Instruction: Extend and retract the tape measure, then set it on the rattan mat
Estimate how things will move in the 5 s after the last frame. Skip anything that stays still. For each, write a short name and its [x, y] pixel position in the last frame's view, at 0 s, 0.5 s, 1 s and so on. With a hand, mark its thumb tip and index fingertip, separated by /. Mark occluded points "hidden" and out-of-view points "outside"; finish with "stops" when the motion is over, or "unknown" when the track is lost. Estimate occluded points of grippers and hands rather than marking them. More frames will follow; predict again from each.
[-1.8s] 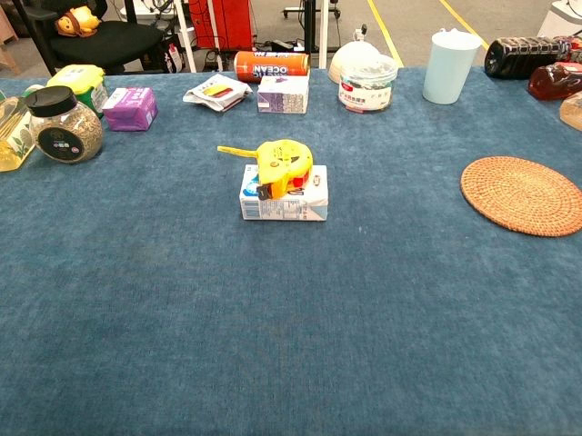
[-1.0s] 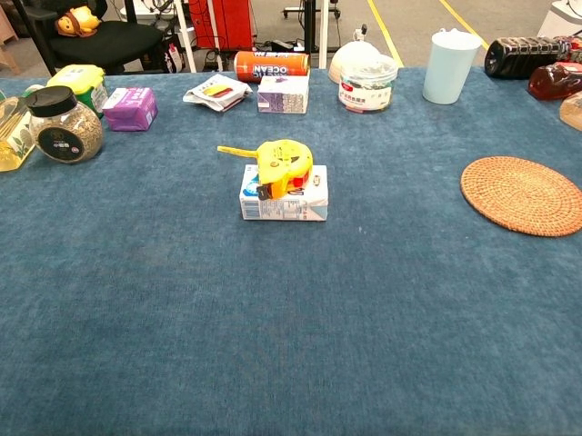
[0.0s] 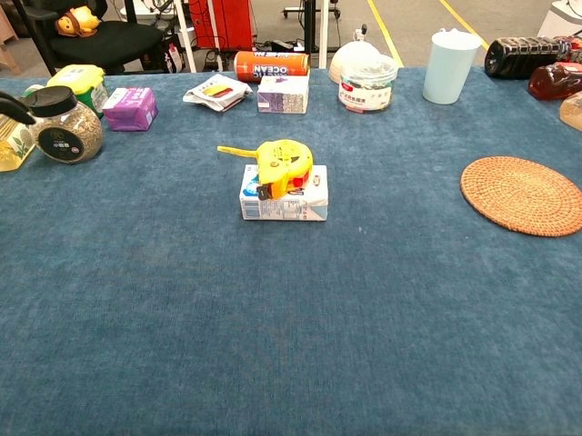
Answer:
yellow tape measure: [285, 167] [285, 167] [285, 167] [285, 167] [287, 166] [296, 167] [303, 171] [308, 173] stops
left robot hand: [0, 207]/[34, 123] [45, 216]/[131, 136] [129, 223]/[205, 152] [177, 217]/[244, 151] [203, 218]/[262, 157] [225, 213]/[284, 150] [241, 214]/[301, 150] [249, 205]/[309, 138] [211, 177]/[272, 101] [120, 153]/[185, 63] [77, 133]/[144, 37]

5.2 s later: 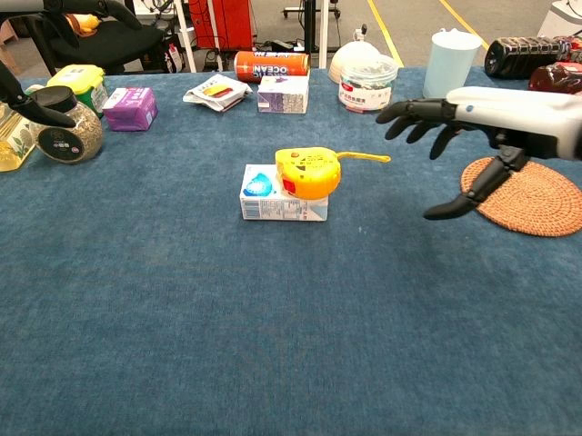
yellow tape measure: [308, 173] [308, 173] [308, 173] [308, 173] [308, 173] [307, 173] [307, 173] [307, 166] [306, 155] [306, 149] [313, 137]
left robot hand: [74, 124]/[140, 28] [78, 131]/[144, 37] [78, 138]/[142, 47] [71, 141]/[133, 50] [66, 142]/[128, 52] [61, 145]/[123, 54] [56, 148]/[118, 61] [62, 151]/[123, 71] [98, 151]/[154, 88] [158, 151]/[210, 109] [206, 149]/[254, 115]
right robot hand: [426, 215]/[377, 121] [378, 189]/[353, 107] [329, 197]/[312, 123] [310, 195]/[303, 138] [306, 192]/[304, 145] [303, 196]/[306, 152] [300, 193]/[309, 152] [300, 185]/[308, 145] [301, 175]/[308, 133] [305, 172]/[308, 126] [311, 160]/[315, 114]

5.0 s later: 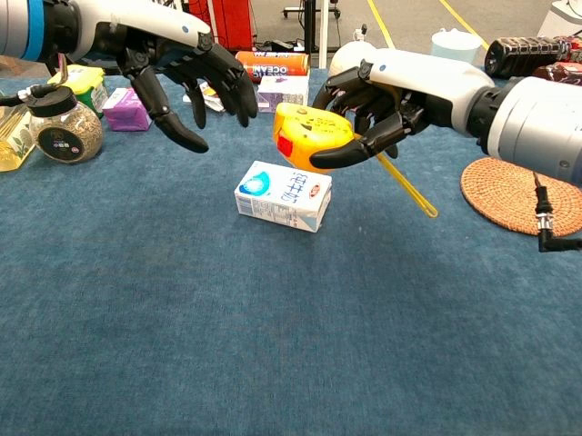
yellow tape measure: [313, 137] [314, 131] [314, 127] [313, 125] [312, 125] [314, 123] [315, 122] [316, 122] [316, 122] [318, 120] [326, 122]
left robot hand: [206, 149]/[254, 115] [235, 134]/[277, 109] [255, 135]/[294, 104] [261, 136]/[299, 104] [264, 138]/[300, 104] [260, 133]/[293, 102] [258, 129]/[288, 101] [256, 121]/[279, 103] [252, 114]/[270, 102] [255, 103]/[274, 99] [246, 95]/[265, 93]
right robot hand: [311, 160]/[315, 114] [313, 154]/[316, 110] [313, 150]/[317, 106] [312, 148]/[317, 104] [310, 146]/[316, 103] [313, 145]/[318, 101] [317, 142]/[321, 100] [321, 142]/[325, 100] [324, 142]/[328, 100] [326, 140]/[331, 98] [334, 141]/[338, 100]

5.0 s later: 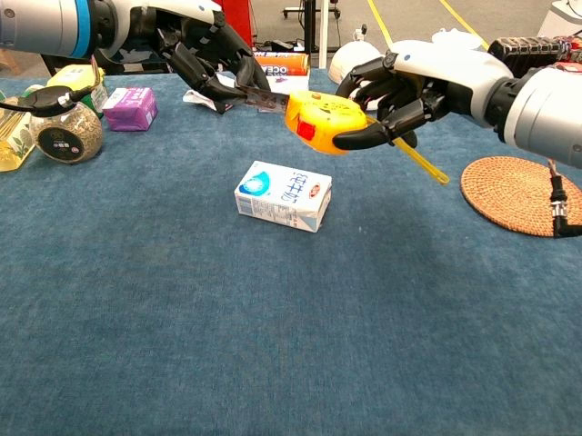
yellow tape measure: [326, 122] [338, 122] [356, 127] [373, 125] [376, 128] [356, 126] [328, 122] [316, 123] [319, 122] [348, 124] [403, 129]
left robot hand: [246, 95]/[265, 93] [188, 91]/[210, 85] [126, 82]/[150, 77] [70, 73]/[95, 67] [62, 71]/[88, 66] [108, 81]/[133, 75] [172, 92]/[194, 87] [225, 102]/[243, 95] [246, 102]/[269, 79] [198, 76]/[222, 23] [103, 63]/[123, 16]
right robot hand: [334, 141]/[338, 100] [349, 141]/[352, 100] [368, 147]/[369, 104] [386, 145]/[386, 102] [390, 147]/[390, 104] [369, 145]/[370, 103] [338, 140]/[343, 99] [325, 139]/[331, 99] [328, 136]/[334, 97] [357, 133]/[362, 95] [412, 139]/[416, 100]

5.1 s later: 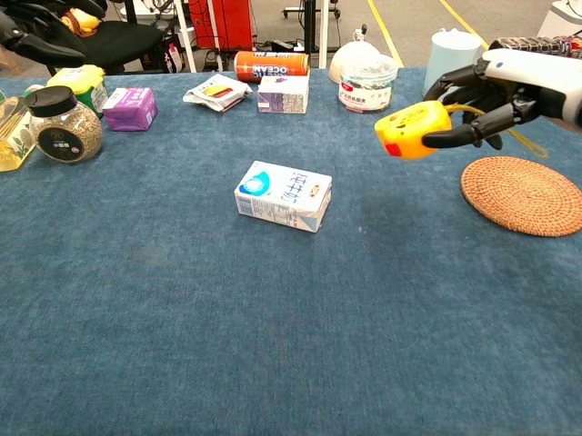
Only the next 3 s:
yellow tape measure: [414, 130] [468, 146] [473, 191] stops
left robot hand: [84, 60]/[104, 15] [48, 67]/[72, 23] [44, 72]/[70, 25] outside outside outside outside
right robot hand: [423, 140]/[426, 101] [477, 158]/[479, 118] [483, 180]/[470, 118] outside outside outside outside

